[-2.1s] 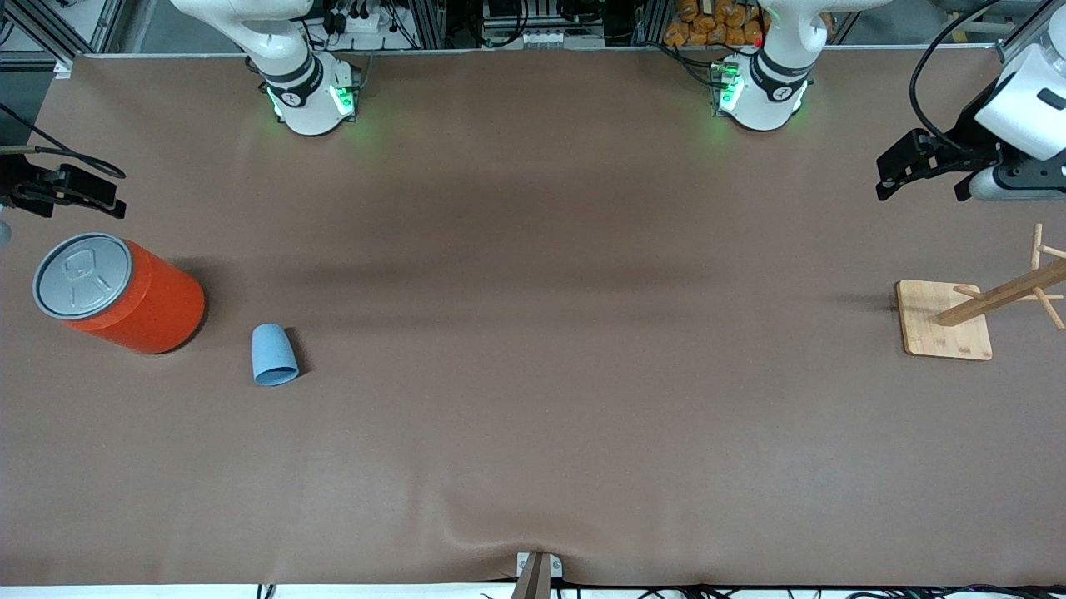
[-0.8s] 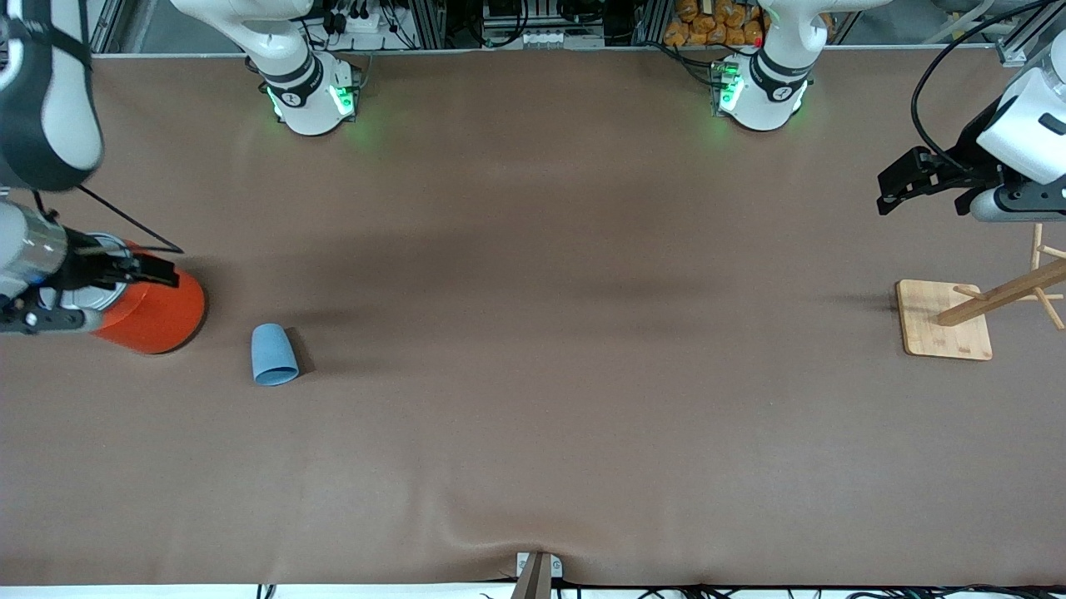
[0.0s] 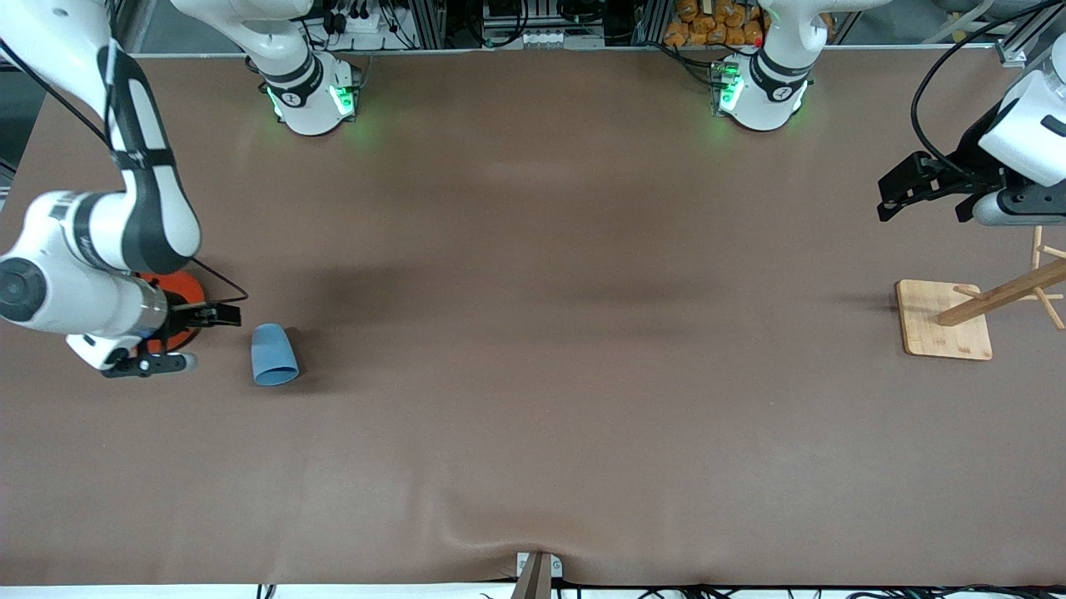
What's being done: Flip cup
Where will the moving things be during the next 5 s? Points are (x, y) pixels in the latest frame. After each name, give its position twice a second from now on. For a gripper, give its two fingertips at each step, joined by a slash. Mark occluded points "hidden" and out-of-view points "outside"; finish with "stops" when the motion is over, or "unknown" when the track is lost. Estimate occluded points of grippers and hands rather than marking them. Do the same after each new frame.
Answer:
light blue cup: (275, 354) (275, 354) (275, 354) (275, 354) (272, 353) (266, 348) (310, 346) (408, 331) (470, 324) (506, 311) (512, 321)
robot's left gripper: (883, 216)/(955, 216) (881, 215)/(952, 216) (881, 216)/(952, 216) (880, 217)/(951, 217) (880, 218)/(952, 218) (881, 218)/(952, 218) (878, 217)/(950, 218) (875, 217)/(947, 218) (872, 217)/(943, 218) (826, 254)/(888, 257) (716, 321)/(759, 323)
robot's right gripper: (187, 325)/(235, 320) (225, 345)/(270, 335) (250, 361)/(292, 349) (257, 362)/(298, 349) (262, 362)/(298, 350) (245, 352)/(281, 340) (294, 358)/(324, 330) (388, 342)/(410, 309) (454, 338)/(466, 303) (490, 327)/(494, 292) (489, 340)/(494, 298)

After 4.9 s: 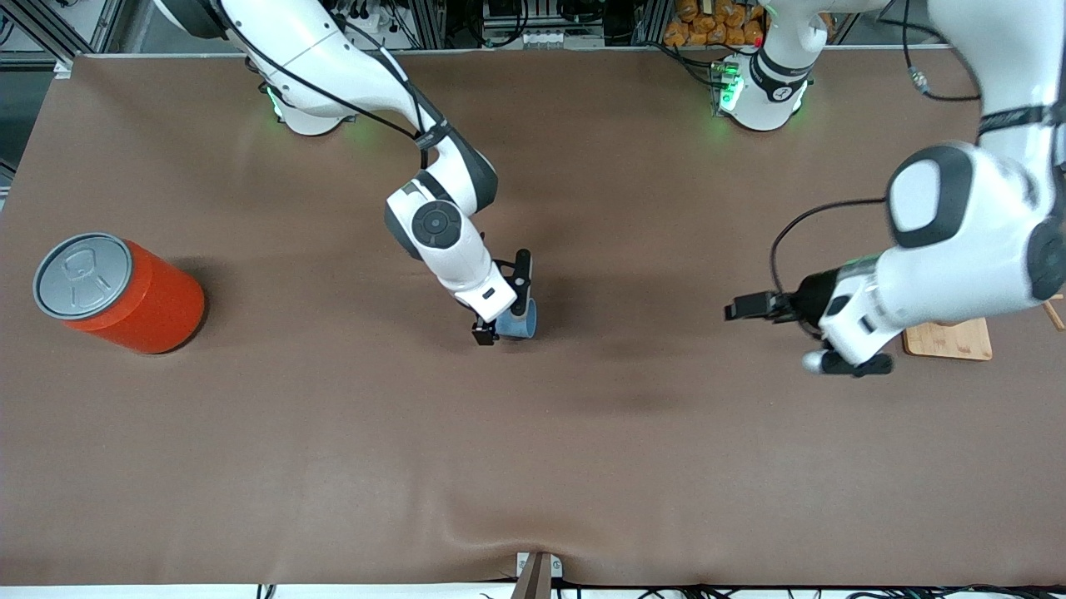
light blue cup: (513, 319) (507, 332) (506, 334) (506, 331) (506, 328) (510, 336) (633, 363) (724, 371) (761, 351) (773, 344) (774, 343)
robot's left gripper: (725, 316)/(769, 318) (630, 348)/(668, 347) (549, 340)/(575, 336) (520, 334)/(539, 334) (502, 327)/(513, 327) (512, 339)/(513, 339) (600, 365)/(602, 364) (736, 369)/(739, 369) (769, 349)/(771, 349) (776, 358)/(810, 350) (861, 319)/(923, 305)
robot's right gripper: (493, 338)/(497, 296) (449, 351)/(460, 306) (389, 361)/(419, 317) (220, 359)/(273, 319) (125, 277)/(190, 247) (99, 229)/(164, 214) (74, 201)/(141, 197) (56, 205)/(121, 204) (26, 204)/(98, 207) (31, 206)/(102, 208) (36, 210)/(105, 212)

